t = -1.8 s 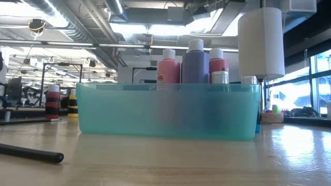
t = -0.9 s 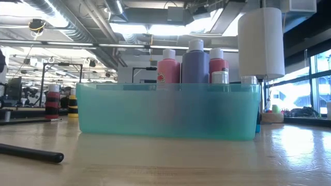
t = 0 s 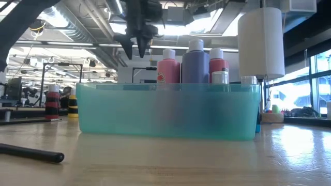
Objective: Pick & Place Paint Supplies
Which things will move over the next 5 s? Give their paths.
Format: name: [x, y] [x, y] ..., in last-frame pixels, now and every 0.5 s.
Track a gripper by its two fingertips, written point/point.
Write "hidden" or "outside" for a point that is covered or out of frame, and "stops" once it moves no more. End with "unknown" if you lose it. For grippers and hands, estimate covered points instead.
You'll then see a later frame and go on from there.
robot's left gripper: [130, 59]/[141, 57] [129, 68]/[142, 68] [127, 87]/[141, 88] [127, 94]/[141, 94] [127, 98]/[141, 98] [128, 101]/[142, 102] [127, 115]/[142, 116] [125, 116]/[139, 116] [128, 116]/[142, 116] [128, 118]/[139, 119] [128, 119]/[138, 119]

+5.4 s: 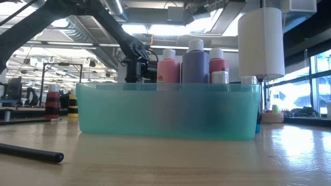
robot's left gripper: [129, 119]/[136, 120] [133, 119]/[134, 119] [135, 119]/[135, 119] [132, 99]/[132, 99] [138, 40]/[138, 40] outside outside outside outside stops

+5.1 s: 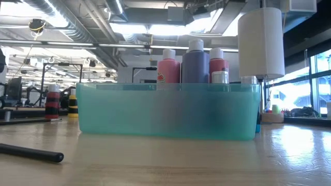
thin black paintbrush: hidden hidden hidden hidden hidden hidden [268, 12] [256, 28] [242, 50] [239, 63] [237, 73]
robot's right gripper: outside outside outside outside outside outside outside/[282, 0] [247, 33]/[248, 34] [235, 45]/[236, 46] [233, 59]/[234, 60] [229, 72]/[230, 72]

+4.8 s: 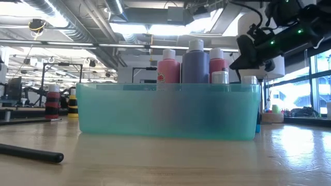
thin black paintbrush: [237, 71] [237, 78] [237, 79] [238, 81] hidden hidden hidden hidden hidden hidden hidden
robot's right gripper: [230, 68]/[231, 68] [229, 75]/[231, 76] [229, 76]/[230, 77] [230, 78]/[231, 79] [228, 76]/[233, 79] [222, 46]/[227, 50] [246, 36]/[248, 42] [275, 35]/[267, 45] [272, 62]/[257, 63] [260, 87]/[245, 85] [256, 96]/[241, 95]

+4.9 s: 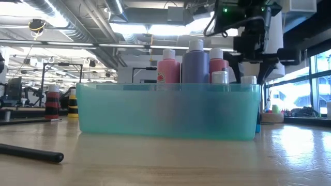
robot's right gripper: [255, 94]/[240, 92] [253, 97]/[237, 96] [250, 99]/[235, 97] [248, 98]/[235, 97] [249, 102]/[237, 101] [252, 103]/[239, 101] [251, 97]/[238, 95] [248, 64]/[237, 63] [261, 45]/[262, 49] [261, 42]/[266, 45] [269, 39]/[277, 42]

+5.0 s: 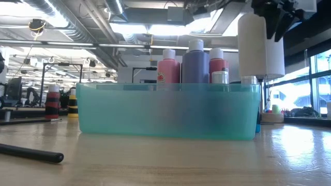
robot's right gripper: [269, 39]/[276, 42] [272, 49]/[286, 51] [253, 60]/[267, 63] [248, 68]/[262, 70] [248, 76]/[262, 76] [248, 76]/[262, 76] [247, 76]/[260, 76] [246, 82]/[259, 82] [243, 86]/[256, 87] [248, 87]/[256, 87] [256, 92]/[259, 92]

